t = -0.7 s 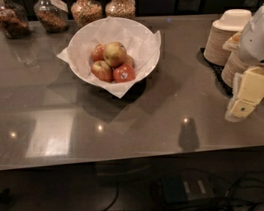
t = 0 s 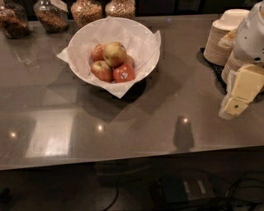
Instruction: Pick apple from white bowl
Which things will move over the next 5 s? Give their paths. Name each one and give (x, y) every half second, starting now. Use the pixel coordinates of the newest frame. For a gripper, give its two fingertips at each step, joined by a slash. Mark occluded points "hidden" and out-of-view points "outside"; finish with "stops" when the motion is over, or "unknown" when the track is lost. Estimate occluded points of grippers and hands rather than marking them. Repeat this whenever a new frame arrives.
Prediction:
robot gripper with yellow fingers: (226, 117)/(220, 44) (186, 99)/(190, 30) (147, 81)/(160, 17) (133, 69)/(154, 13) (121, 64)/(146, 14) (110, 63)/(137, 16) (99, 62)/(129, 19) (98, 58)/(123, 27) (99, 59)/(120, 34) (101, 62)/(117, 41) (104, 62)/(114, 45)

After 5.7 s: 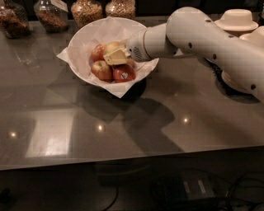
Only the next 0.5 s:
yellow-green apple: (115, 54) (111, 48)
robot gripper with yellow fingers: (106, 60)/(113, 46) (103, 55)/(110, 41)

